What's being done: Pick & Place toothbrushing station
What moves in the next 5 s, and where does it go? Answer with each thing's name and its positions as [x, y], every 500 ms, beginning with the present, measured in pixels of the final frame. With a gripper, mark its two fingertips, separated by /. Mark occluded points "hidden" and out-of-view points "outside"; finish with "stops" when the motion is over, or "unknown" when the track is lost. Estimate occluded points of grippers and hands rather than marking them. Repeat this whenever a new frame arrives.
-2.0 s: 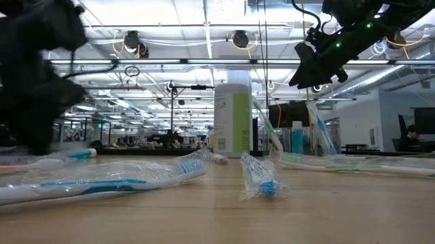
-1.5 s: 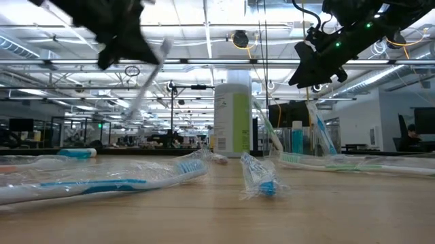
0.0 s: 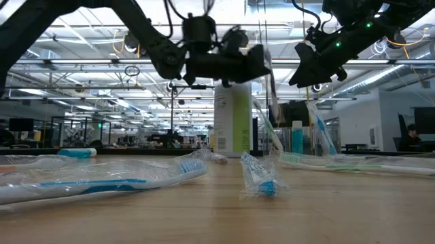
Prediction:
wrapped gray toothbrush: [272, 85] [269, 106] [268, 116] stops
robot's left gripper: [270, 71]/[270, 71] [267, 90]/[267, 90] [265, 95]/[268, 94] [258, 95]/[267, 93] [210, 78]/[217, 75] [138, 80]/[145, 79] [98, 120]/[109, 122] [89, 142]/[101, 144] [86, 150]/[98, 152] stops

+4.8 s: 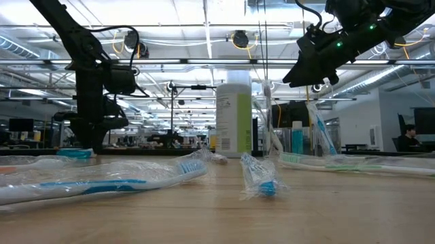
small blue mouthwash bottle: [77, 154] [76, 154] [75, 154] [75, 154] [75, 154] [77, 154] [116, 126] [180, 80] [197, 57] [200, 47] [201, 43]
robot's left gripper: [87, 151]/[94, 153] [87, 151]/[96, 153] [86, 151]/[97, 153] [86, 151]/[97, 153] [86, 156]/[97, 159] [89, 158]/[95, 159] [113, 150]/[119, 149] [195, 78]/[198, 73] [206, 48]/[208, 42] [210, 32]/[211, 25] [211, 28]/[212, 21]
robot's right gripper: [284, 80]/[291, 84] [284, 80]/[291, 84] [284, 80]/[291, 84] [284, 80]/[291, 84] [284, 80]/[291, 84] [284, 81]/[291, 84] [284, 80]/[291, 84] [276, 70]/[282, 75] [244, 50]/[246, 59] [216, 40]/[217, 55] [194, 35]/[196, 51]

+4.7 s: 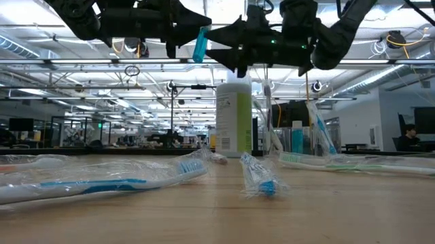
wrapped gray toothbrush: [268, 117] [268, 117] [268, 117] [268, 117] [268, 117] [268, 117] [268, 117] [268, 117] [270, 117] [277, 118] [284, 118]
small blue mouthwash bottle: [201, 43] [201, 43] [201, 44] [201, 44] [202, 46] [203, 52] [223, 65] [276, 78] [300, 92] [302, 99] [304, 107]
small blue mouthwash bottle: [297, 138] [297, 138] [297, 138] [297, 138] [297, 138] [297, 138] [297, 138] [297, 138] [298, 138] [302, 139] [306, 140]
robot's left gripper: [211, 29]/[212, 22] [211, 29]/[212, 22] [211, 29]/[212, 22] [211, 29]/[212, 22] [211, 30]/[212, 24] [210, 38]/[212, 29] [208, 48]/[212, 35] [206, 52]/[212, 40] [207, 51]/[212, 39] [207, 46]/[212, 34] [207, 45]/[212, 33]
robot's right gripper: [206, 35]/[207, 51] [194, 35]/[196, 50] [195, 35]/[196, 47] [195, 37]/[196, 46] [195, 40]/[196, 49] [195, 45]/[196, 53] [212, 66]/[215, 72] [272, 81]/[280, 80] [291, 90]/[299, 92] [296, 113]/[304, 113] [298, 124]/[306, 123]

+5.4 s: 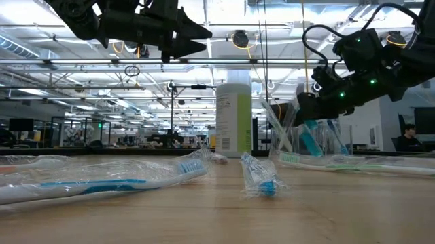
small blue mouthwash bottle: [306, 113] [308, 123] [309, 128] [309, 128] [309, 128] [310, 129] [311, 129] [309, 125] [311, 128] [313, 130] [315, 133]
robot's left gripper: [207, 47]/[212, 35] [207, 47]/[212, 35] [207, 47]/[212, 35] [206, 51]/[211, 40] [200, 53]/[206, 42] [200, 52]/[206, 42] [200, 52]/[206, 42] [200, 54]/[205, 45] [199, 59]/[204, 49] stops
robot's right gripper: [295, 118]/[303, 117] [295, 125]/[305, 124] [289, 109]/[300, 109] [286, 94]/[296, 94] [295, 109]/[304, 109] [296, 117]/[306, 117] [300, 118]/[305, 119] [297, 114]/[301, 114] [298, 103]/[303, 101] [302, 113]/[307, 111] [303, 119]/[308, 117]

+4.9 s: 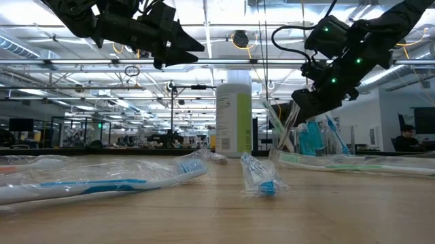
wrapped orange toothbrush: [20, 167] [20, 167] [20, 167] [20, 167] [20, 167] [20, 167] [20, 167] [20, 167] [21, 167] [32, 166] [57, 161]
robot's left gripper: [199, 59]/[205, 49] [199, 59]/[205, 49] [199, 59]/[205, 49] [200, 58]/[205, 48] [199, 66]/[203, 56] [170, 106]/[171, 95] [87, 128]/[97, 101] [45, 169]/[56, 154] [40, 185]/[49, 179] [64, 180]/[69, 177] [114, 159]/[116, 157]
robot's right gripper: [304, 117]/[310, 115] [301, 121]/[309, 119] [293, 93]/[303, 93] [276, 70]/[276, 78] [272, 67]/[269, 78] [274, 98]/[270, 106] [273, 104]/[268, 110] [272, 101]/[266, 105] [269, 97]/[263, 100] stops

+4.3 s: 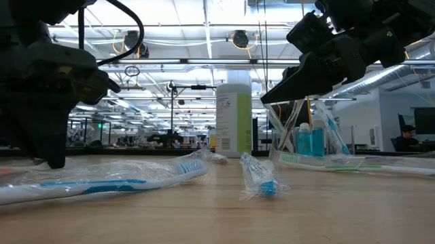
wrapped orange toothbrush: [22, 168] [47, 163] [97, 145] [183, 108] [219, 72] [236, 66] [244, 61] [251, 45] [251, 36] [250, 38] [257, 43]
robot's left gripper: [53, 182]/[59, 179] [82, 175]/[86, 172] [145, 143]/[147, 141] [220, 76]/[221, 73] [241, 35]/[242, 32] [246, 29]/[248, 27] [250, 30]/[251, 28] outside outside outside [260, 1]/outside
robot's right gripper: [269, 97]/[263, 101] [269, 97]/[264, 102] [269, 97]/[264, 102] [300, 98]/[293, 104] [319, 108]/[319, 112] [340, 126]/[345, 131] [321, 60]/[320, 67] [310, 40]/[311, 49] [267, 27]/[267, 37] [249, 25]/[249, 35] [250, 22]/[250, 26]

